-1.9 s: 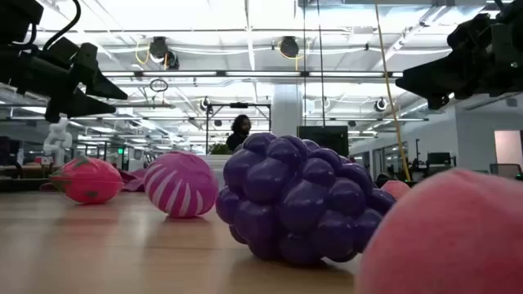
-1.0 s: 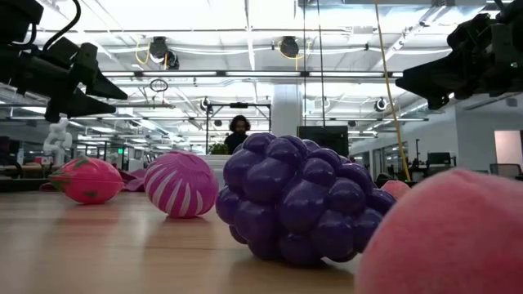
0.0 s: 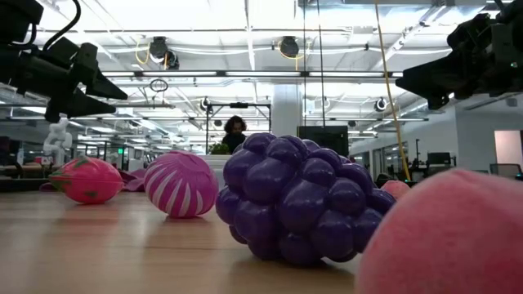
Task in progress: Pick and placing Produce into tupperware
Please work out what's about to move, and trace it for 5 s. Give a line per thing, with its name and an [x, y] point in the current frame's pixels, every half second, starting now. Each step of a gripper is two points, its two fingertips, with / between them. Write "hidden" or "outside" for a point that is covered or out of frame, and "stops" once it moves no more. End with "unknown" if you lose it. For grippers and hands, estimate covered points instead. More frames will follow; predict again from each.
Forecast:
robot's left gripper: [117, 110]/[129, 98] [119, 109]/[130, 95] [123, 31]/[124, 11] outside outside [122, 55]/[127, 44] [101, 66]/[119, 52] [82, 75]/[108, 64] [84, 97]/[107, 93] [80, 100]/[109, 97] [72, 129]/[112, 130]
robot's right gripper: [403, 77]/[397, 84] [403, 53]/[396, 64] outside outside outside stops

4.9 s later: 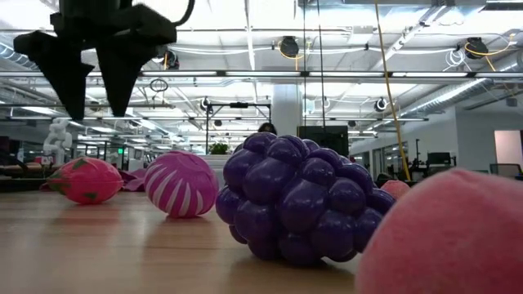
pink toy dragon fruit: [87, 180] [87, 180] [87, 180] [87, 180] [85, 181] [85, 181] [87, 181] [87, 179] [86, 161] [123, 112] [195, 64]
robot's left gripper: [78, 122]/[117, 120] [65, 146]/[103, 153] [78, 149]/[117, 155] [71, 167]/[108, 179] [59, 196]/[97, 209] [62, 182]/[98, 193] [76, 183]/[112, 193] [81, 184]/[107, 191] [74, 173]/[102, 178] [109, 123]/[139, 111] [200, 77]/[222, 56]

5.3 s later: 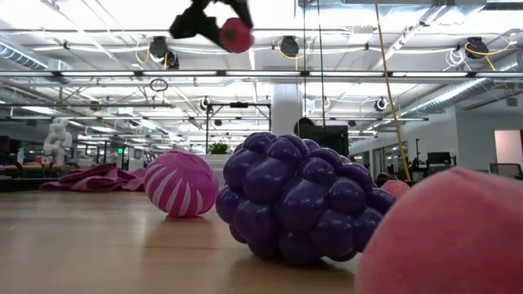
pink toy dragon fruit: [236, 35] [246, 62] [235, 100] [231, 132] [230, 156] [226, 170] [226, 171] [226, 171] [226, 173] [226, 180] [226, 180]
robot's left gripper: [235, 51]/[253, 30] [250, 70]/[268, 55] [228, 108]/[244, 103] [230, 138]/[247, 138] [231, 159]/[247, 163] [218, 171]/[233, 178] [222, 171]/[237, 178] [222, 171]/[237, 178] [221, 171]/[238, 178] [228, 154]/[248, 159] [216, 68]/[240, 50]

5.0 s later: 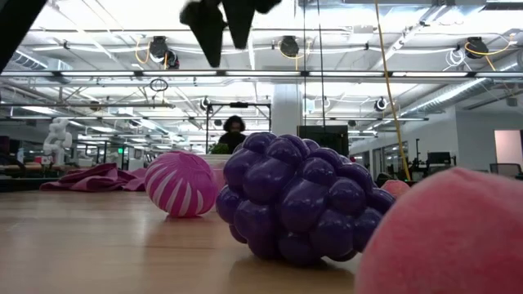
purple striped toy onion: [181, 184] [181, 184] [181, 184] [181, 184] [181, 184] [181, 184] [182, 184] [182, 184] [180, 184] [178, 184] [186, 169]
robot's left gripper: [216, 68]/[240, 50] [212, 71]/[228, 30] [185, 126]/[166, 117] [196, 150]/[175, 148] [193, 166]/[174, 168] [201, 166]/[183, 167] [190, 182]/[167, 191] [188, 191]/[165, 203] [194, 192]/[178, 201] [193, 192]/[179, 201] [198, 182]/[189, 187]

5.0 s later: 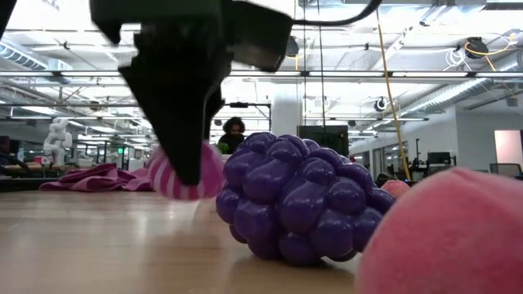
purple striped toy onion: [186, 168] [235, 138] [280, 112] [285, 139] hidden hidden hidden hidden hidden hidden hidden
robot's left gripper: [200, 177]/[191, 181] [263, 81]/[265, 77] [284, 120]/[292, 120] [288, 145]/[296, 147] [283, 153]/[291, 156] [283, 155]/[291, 159] [283, 167]/[291, 172] [278, 167]/[286, 173] [278, 166]/[288, 173] [288, 133]/[299, 134] [191, 53]/[194, 38]

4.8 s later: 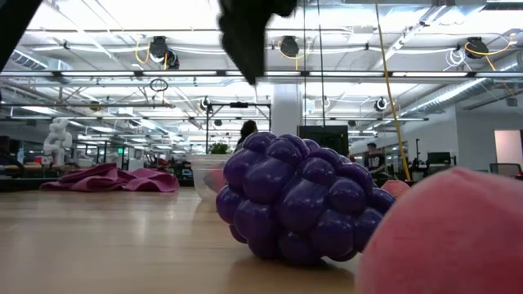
red toy strawberry: hidden hidden hidden hidden hidden hidden hidden hidden [98, 88] [193, 82] [251, 100]
robot's left gripper: [254, 85]/[261, 79] [119, 44]/[118, 16] [22, 107]/[38, 106] outside outside outside outside outside [63, 118]/[71, 112] [190, 92]/[199, 89] [254, 118]/[263, 115]

